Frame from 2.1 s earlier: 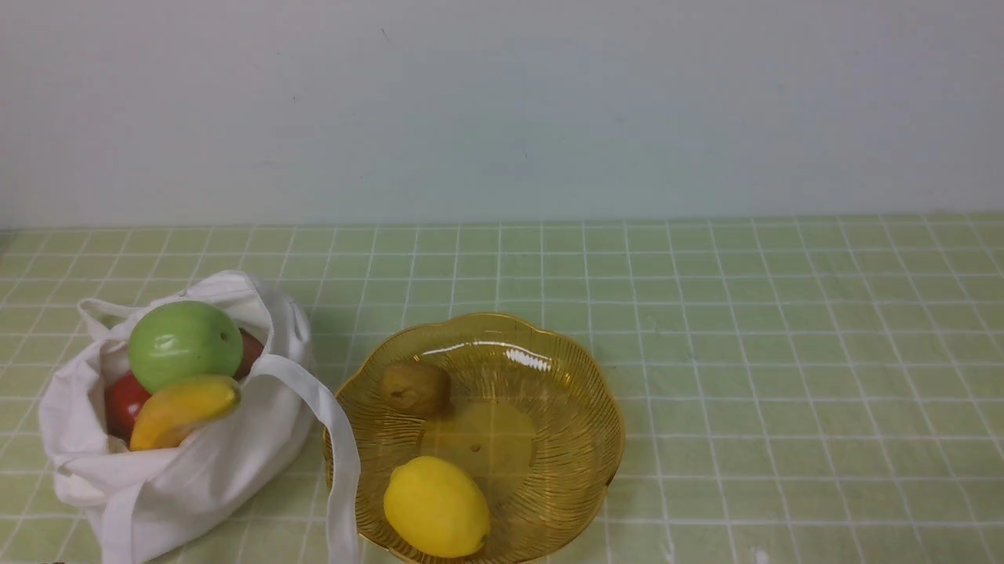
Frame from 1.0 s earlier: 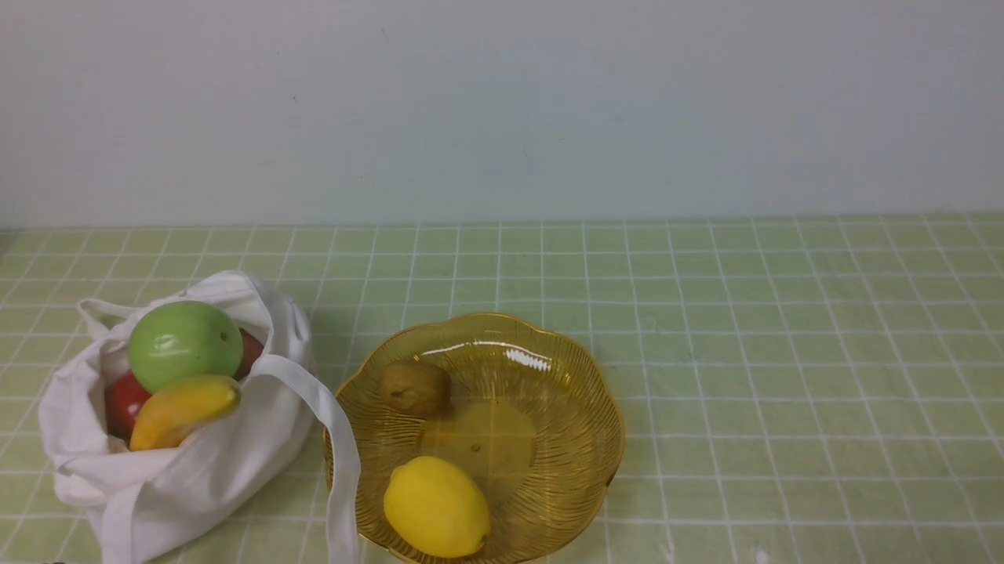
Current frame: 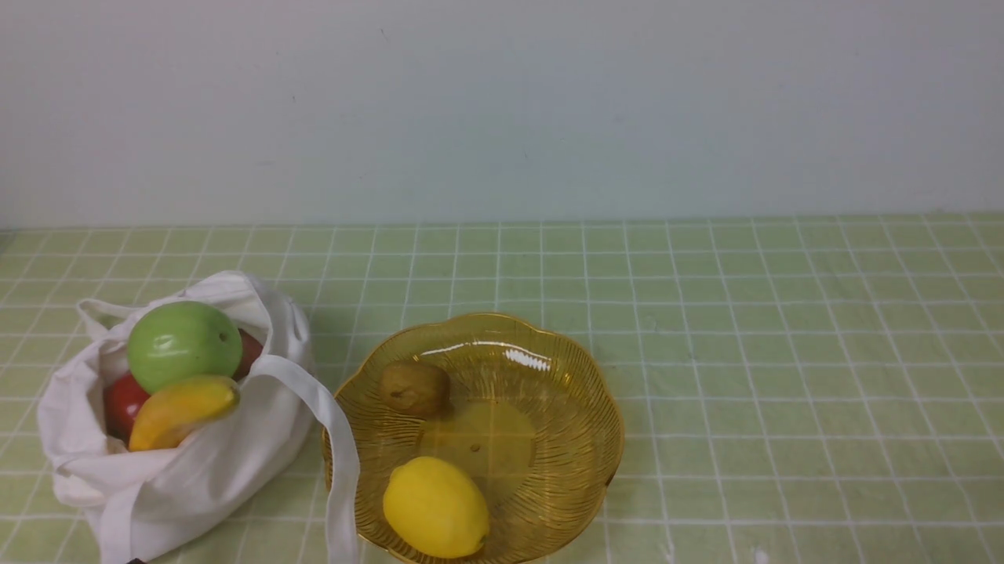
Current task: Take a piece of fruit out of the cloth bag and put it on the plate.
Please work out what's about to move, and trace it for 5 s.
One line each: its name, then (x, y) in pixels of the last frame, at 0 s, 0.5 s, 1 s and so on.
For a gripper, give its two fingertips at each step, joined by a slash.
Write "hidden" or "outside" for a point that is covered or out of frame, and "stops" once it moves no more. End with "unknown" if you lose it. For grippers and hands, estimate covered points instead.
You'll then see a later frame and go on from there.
yellow banana: (176, 418) (176, 418) (176, 418) (176, 418) (174, 420) (162, 414) (143, 346) (143, 295) (400, 229) (483, 381) (515, 407)
green apple: (185, 349) (185, 349) (185, 349) (185, 349) (182, 351) (170, 355) (163, 353) (190, 373) (198, 378) stops
glossy red fruit: (147, 407) hidden hidden hidden (146, 410) (141, 423) (154, 422) (166, 425) stops
robot's left gripper: outside (85, 521)/(85, 521) (98, 407)/(170, 421) (183, 345)/(251, 405) (209, 369)/(262, 416) (209, 334)/(234, 358) (155, 203)/(185, 231) (118, 140)/(151, 171) (318, 67)/(348, 66) (451, 248)/(473, 246) (469, 303)/(509, 296)

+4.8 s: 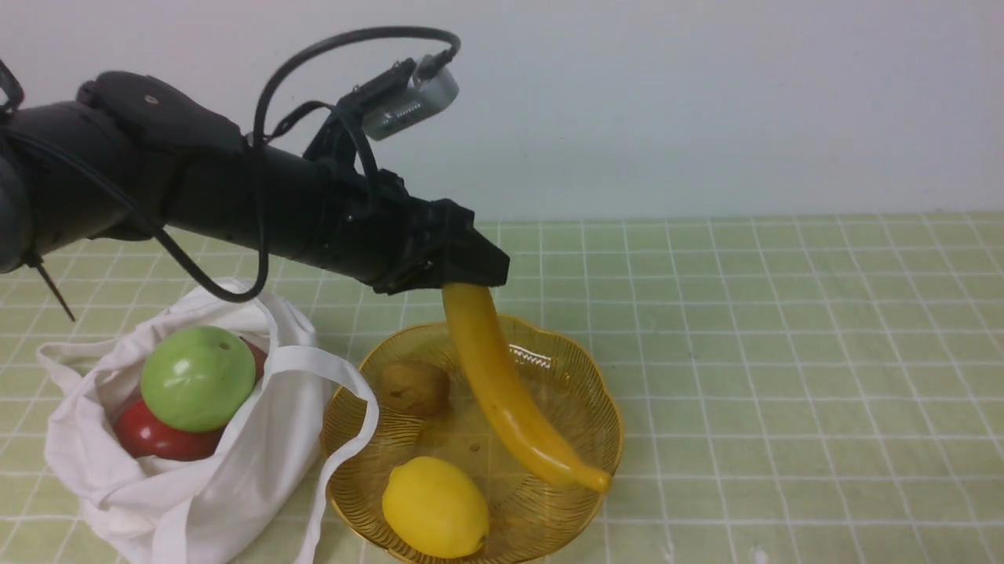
yellow banana: (505, 395) (530, 425) stops
brown kiwi: (414, 387) (444, 398) (449, 414) (449, 408) stops
robot's left gripper: (477, 279)/(503, 275) (459, 283)/(517, 275) (383, 132)/(386, 133) (280, 396)/(280, 396) (252, 459)/(252, 459) (231, 442)/(231, 442) (104, 516)/(104, 516) outside outside stops

